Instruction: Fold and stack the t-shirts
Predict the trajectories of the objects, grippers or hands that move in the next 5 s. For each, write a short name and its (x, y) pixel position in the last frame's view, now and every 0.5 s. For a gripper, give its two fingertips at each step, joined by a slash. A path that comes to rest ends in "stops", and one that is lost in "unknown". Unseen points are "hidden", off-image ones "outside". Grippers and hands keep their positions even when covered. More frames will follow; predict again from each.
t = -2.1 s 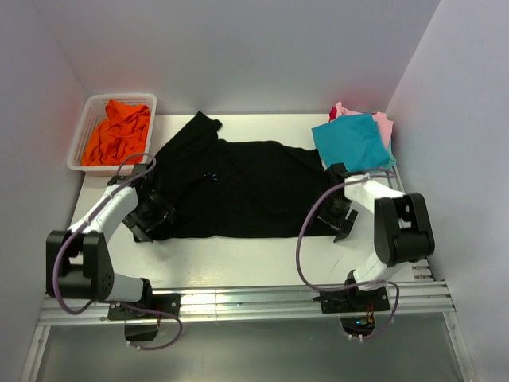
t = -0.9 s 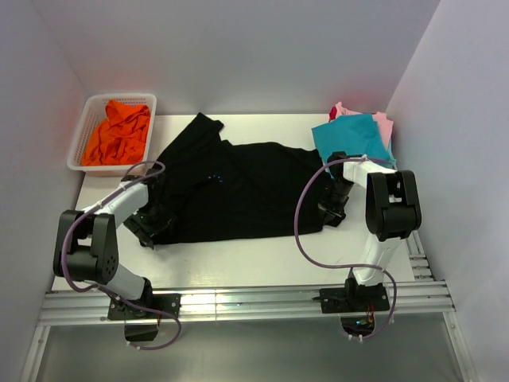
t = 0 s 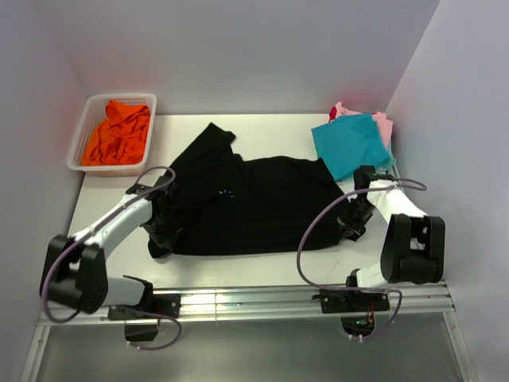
black t-shirt: (243, 201) (249, 215) stops
left gripper: (168, 251)/(174, 246) (155, 259)/(182, 229) (173, 208)/(195, 196) (164, 218)/(181, 208) (154, 230)/(166, 220) (157, 137)/(178, 122) (193, 142)/(206, 128) (208, 143)/(221, 132) (208, 144)/(211, 141) (194, 147)/(197, 144) (180, 151)/(183, 148)
right gripper: (340, 235)/(346, 239) (337, 225)/(351, 241) (333, 185)/(350, 195) (341, 194)/(356, 205) (348, 204)/(362, 216) (341, 177)/(350, 190) (343, 180)/(355, 195) (346, 187)/(358, 202) (347, 188)/(358, 202) (338, 176)/(348, 186) (328, 172)/(338, 179)

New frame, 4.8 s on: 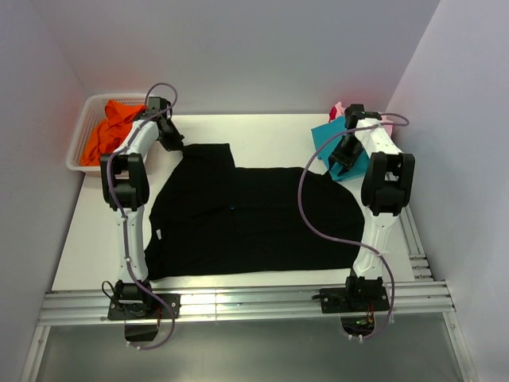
teal folded t-shirt: (352, 146) (351, 146) (350, 146) (350, 147) (349, 147) (349, 147) (349, 147) (349, 147) (348, 147) (347, 149) (346, 158)
left gripper: (181, 150)/(184, 146) (179, 155)/(182, 152) (177, 160)/(180, 157) (174, 163)/(178, 160) (173, 167)/(176, 163) (171, 169)/(174, 166) (170, 172)/(173, 169) (168, 173)/(171, 170) (162, 156)/(166, 153) (157, 149)/(160, 146) (160, 160)/(164, 157)
right gripper: (328, 169)/(338, 176) (327, 177)/(338, 186) (327, 182)/(338, 191) (327, 182)/(338, 190) (327, 180)/(337, 188) (326, 181)/(336, 189) (326, 183)/(336, 190) (329, 183)/(335, 187) (331, 163)/(335, 166) (335, 161)/(339, 165) (341, 175)/(345, 180)

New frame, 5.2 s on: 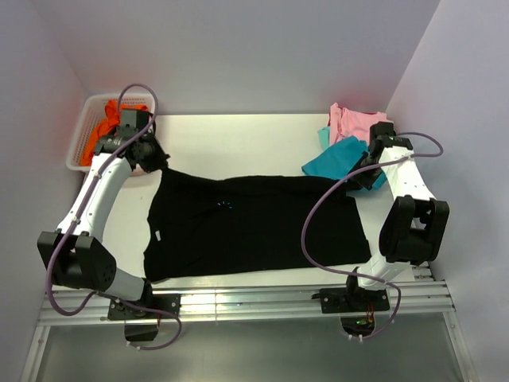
teal folded t-shirt: (346, 164) (345, 170) (345, 171) (345, 171) (347, 170) (349, 169) (352, 169) (355, 169) (357, 168) (360, 168) (363, 168)
left gripper: (165, 169)/(168, 166) (169, 179)/(173, 175) (170, 182)/(173, 179) (171, 183)/(174, 179) (172, 184)/(176, 180) stops
right gripper: (344, 184)/(348, 189) (339, 167)/(357, 189) (357, 172)/(376, 189) (368, 176)/(382, 186) (374, 169)/(380, 174) (369, 170)/(375, 175) (362, 173)/(370, 178) (356, 176)/(365, 182) (349, 179)/(360, 185) (342, 182)/(355, 189) (336, 185)/(350, 192)

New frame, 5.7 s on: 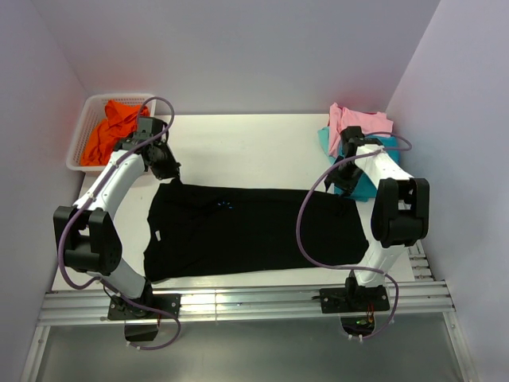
black t-shirt: (251, 229) (251, 229) (251, 229) (253, 226) (253, 225) (253, 232) (254, 235) (254, 235) (253, 235) (250, 234) (237, 222)
left gripper: (176, 181)/(180, 178) (175, 182)/(179, 180) (175, 184)/(179, 181) (175, 171)/(178, 168) (172, 170)/(176, 167) (163, 199)/(167, 195) (151, 244)/(168, 227) (151, 244)/(172, 225) (161, 220)/(177, 208) (168, 213)/(183, 203) (195, 176)/(210, 169)
right gripper: (326, 189)/(343, 197) (329, 192)/(345, 198) (334, 193)/(346, 198) (338, 173)/(343, 176) (342, 175)/(347, 178) (349, 200)/(354, 204) (350, 210)/(369, 224) (342, 208)/(362, 219) (332, 203)/(345, 205) (323, 214)/(339, 216) (277, 229)/(292, 230)

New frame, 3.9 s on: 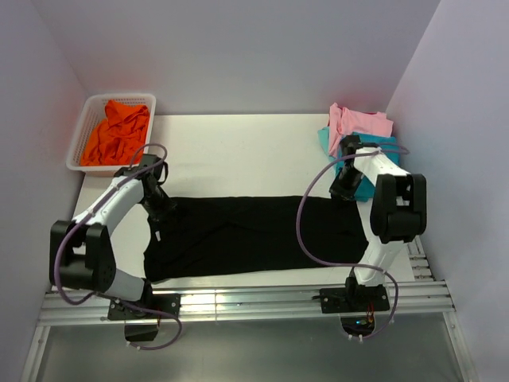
black t-shirt: (254, 235) (252, 235) (239, 225) (230, 212) (229, 218) (229, 216) (231, 212) (256, 197) stops
left gripper: (159, 221)/(176, 208) (166, 217)/(181, 207) (186, 185)/(202, 178) (222, 139)/(238, 133) (225, 73)/(239, 59) (180, 155)/(199, 139) (163, 175)/(183, 159) (168, 177)/(188, 162) (172, 170)/(196, 154) (181, 214)/(204, 203) (195, 257)/(217, 247)
right gripper: (333, 201)/(346, 203) (328, 211)/(344, 213) (288, 226)/(303, 227) (240, 232)/(252, 233) (222, 197)/(241, 191) (242, 163)/(254, 164) (246, 157)/(254, 160) (279, 139)/(285, 144) (264, 134)/(278, 148) (289, 204)/(306, 214) (294, 268)/(312, 275)

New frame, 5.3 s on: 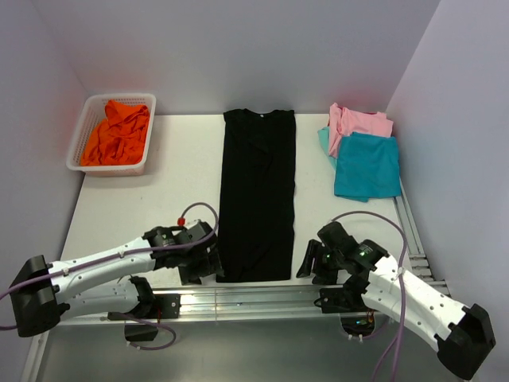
black t-shirt: (257, 196) (257, 196) (257, 196) (258, 196) (260, 193) (259, 176) (258, 167) stops
left gripper: (200, 284)/(224, 275) (200, 284)/(224, 274) (203, 281)/(226, 272) (219, 274)/(227, 267) (223, 260)/(227, 256) (218, 219)/(222, 215) (217, 182)/(222, 176) (214, 163)/(227, 146) (198, 188)/(217, 176) (203, 212)/(221, 202) (213, 213)/(221, 207)
right gripper: (297, 276)/(313, 283) (287, 269)/(299, 276) (282, 273)/(285, 278) (287, 275)/(289, 280) (297, 269)/(300, 273) (294, 231)/(296, 235) (287, 191)/(294, 197) (277, 151)/(301, 166) (290, 191)/(316, 204) (287, 207)/(311, 218) (287, 207)/(298, 213)

